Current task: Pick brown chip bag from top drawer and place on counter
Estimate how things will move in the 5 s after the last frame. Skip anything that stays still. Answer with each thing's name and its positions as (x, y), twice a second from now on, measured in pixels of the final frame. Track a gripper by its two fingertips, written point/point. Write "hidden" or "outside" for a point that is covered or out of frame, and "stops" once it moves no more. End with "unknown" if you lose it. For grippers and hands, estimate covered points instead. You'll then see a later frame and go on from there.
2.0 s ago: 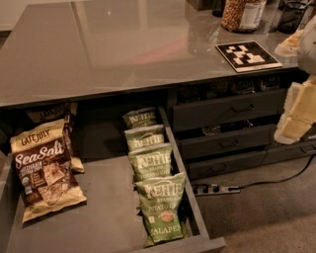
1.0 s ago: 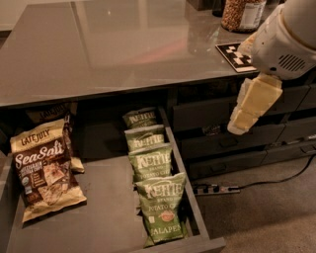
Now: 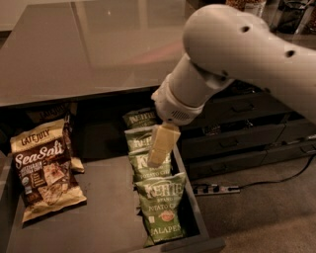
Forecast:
robot gripper with yellow fingers: (154, 165)/(152, 159) (146, 166)/(144, 159) (119, 168)/(118, 160) (101, 165)/(100, 158) (93, 165)/(93, 158) (84, 166)/(84, 159) (76, 168)/(76, 160) (66, 170)/(67, 161) (56, 172)/(59, 163) (47, 172)/(52, 163) (38, 171)/(46, 163)

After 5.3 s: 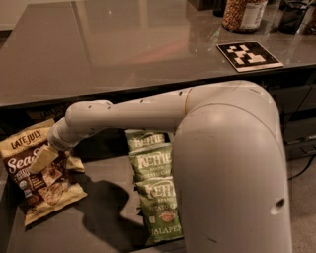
brown Late July sea salt chip bag: (42, 171) (42, 169) (41, 167) (45, 163) (50, 157) (55, 151) (59, 147) (63, 143) (68, 141) (73, 137) (77, 133)
brown Late July chip bag: (55, 140) (55, 140) (55, 140) (59, 138) stops
robot gripper with yellow fingers: (33, 171)/(42, 163) (34, 164)/(42, 160) (38, 156)/(41, 157) (41, 150)/(44, 151) (44, 144)/(47, 145) (48, 140)/(52, 139) (55, 137)/(59, 136) (62, 134)/(66, 132) (68, 132)/(72, 129) (74, 130)/(78, 127) (81, 127)/(84, 124)

